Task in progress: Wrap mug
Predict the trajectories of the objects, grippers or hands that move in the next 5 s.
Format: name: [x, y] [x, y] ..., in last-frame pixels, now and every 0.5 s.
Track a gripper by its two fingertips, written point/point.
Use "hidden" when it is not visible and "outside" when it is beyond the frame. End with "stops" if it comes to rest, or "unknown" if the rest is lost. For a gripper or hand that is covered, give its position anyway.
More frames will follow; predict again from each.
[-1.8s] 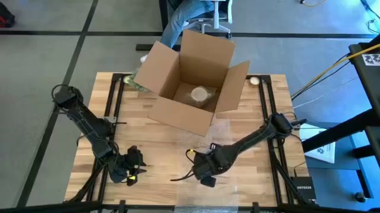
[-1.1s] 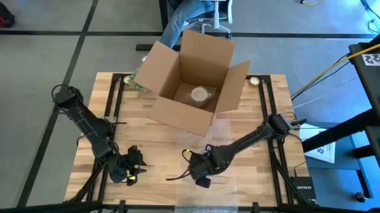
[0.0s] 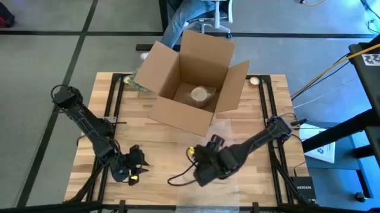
open cardboard box: [193, 83] [193, 80] [192, 77] [191, 73] stops
clear bubble wrap sheet: [207, 167] [207, 167] [207, 167] [207, 167] [207, 167] [207, 167] [207, 167] [206, 166] [204, 163] [206, 153] [207, 155]
left gripper: [149, 170]/[149, 164] [151, 168]/[151, 163] [152, 166]/[152, 161] [153, 166]/[153, 159] [153, 166]/[152, 161] [152, 167]/[151, 162] [152, 168]/[151, 162] [151, 168]/[151, 163] [152, 169]/[152, 164] [154, 170]/[154, 165] [158, 169]/[158, 163]
right gripper: [201, 151]/[205, 148] [203, 138]/[207, 135] [206, 125]/[209, 123] [207, 116]/[210, 114] [213, 131]/[217, 128] [226, 193]/[227, 186] [218, 203]/[220, 197] [212, 209]/[213, 204] [206, 190]/[207, 188] [202, 164]/[203, 162] [198, 157]/[202, 152]

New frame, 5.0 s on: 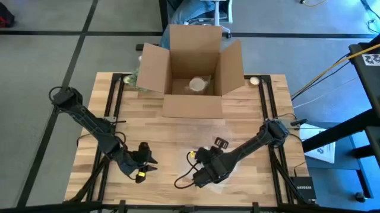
clear bubble wrap sheet: [207, 155] [207, 154] [207, 154] [207, 154] [207, 153] [207, 153] [206, 150] [207, 147] stops
left gripper: [158, 169]/[158, 163] [158, 169]/[159, 163] [160, 164]/[160, 159] [161, 164]/[160, 159] [161, 164]/[160, 158] [161, 163]/[161, 158] stops
right gripper: [198, 157]/[202, 152] [206, 146]/[211, 141] [215, 144]/[218, 138] [215, 147]/[219, 140] [216, 149]/[220, 143] [210, 160]/[213, 155] [206, 157]/[208, 154] [208, 144]/[211, 139] [210, 148]/[212, 142] [207, 152]/[209, 148] [200, 152]/[202, 150]

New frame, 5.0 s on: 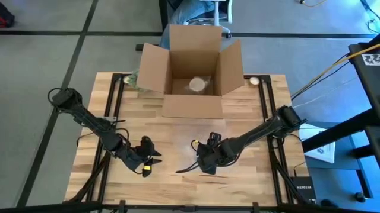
left gripper: [163, 160]/[162, 155] [161, 163]/[161, 158] [167, 162]/[167, 156] [182, 157]/[182, 151] [192, 157]/[192, 151] [196, 160]/[196, 154] [199, 163]/[200, 157] stops
right gripper: [200, 152]/[202, 150] [198, 152]/[200, 150] [198, 151]/[200, 149] [199, 151]/[200, 148] [198, 151]/[200, 149] [199, 152]/[201, 149] [200, 152]/[202, 149] [203, 151]/[206, 147] [206, 152]/[209, 146] [209, 158]/[213, 153] [211, 164]/[215, 159]

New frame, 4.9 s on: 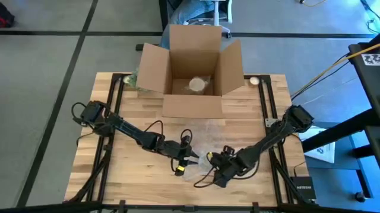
left gripper: [198, 163]/[199, 157] [198, 162]/[199, 156] [197, 161]/[198, 155] [197, 160]/[197, 154] [197, 160]/[197, 154] [197, 160]/[197, 154] [183, 156]/[184, 150] [177, 157]/[178, 151] [190, 159]/[191, 155] stops
right gripper: [212, 164]/[216, 159] [209, 164]/[213, 160] [207, 164]/[209, 161] [205, 162]/[207, 159] [205, 148]/[207, 146] [194, 154]/[195, 151] [192, 152]/[194, 150] [192, 152]/[194, 150] [194, 152]/[196, 149] [199, 152]/[201, 147] [198, 152]/[200, 147]

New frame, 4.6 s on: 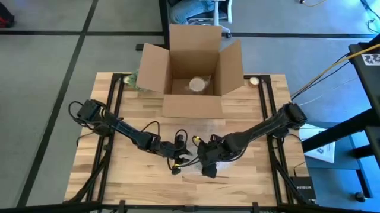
left gripper: [192, 160]/[194, 155] [191, 160]/[192, 155] [190, 160]/[191, 155] [189, 160]/[190, 155] [191, 159]/[192, 155] [194, 159]/[194, 156] [192, 159]/[193, 154] [193, 160]/[194, 154] [195, 160]/[195, 154] [198, 160]/[198, 154] [201, 159]/[202, 154]
right gripper: [200, 152]/[202, 146] [197, 152]/[199, 147] [194, 152]/[196, 148] [191, 153]/[193, 149] [192, 148]/[194, 145] [194, 143]/[195, 140] [191, 150]/[194, 146] [205, 151]/[208, 146] [223, 157]/[226, 152] [216, 156]/[218, 151] [208, 155]/[210, 150]

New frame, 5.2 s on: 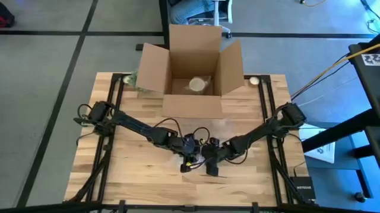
left gripper: [202, 159]/[203, 154] [202, 159]/[202, 154] [201, 159]/[202, 154] [201, 159]/[201, 155] [200, 160]/[201, 156] [199, 162]/[200, 159] [199, 166]/[201, 163] [199, 166]/[201, 164] [199, 166]/[201, 164] [196, 162]/[198, 158] [191, 157]/[193, 151]
right gripper: [205, 154]/[207, 150] [207, 152]/[208, 148] [208, 150]/[209, 146] [209, 148]/[211, 144] [210, 146]/[212, 141] [216, 150]/[219, 145] [212, 157]/[216, 152] [209, 162]/[213, 157] [212, 159]/[215, 155] [210, 158]/[213, 154] [206, 157]/[209, 154]

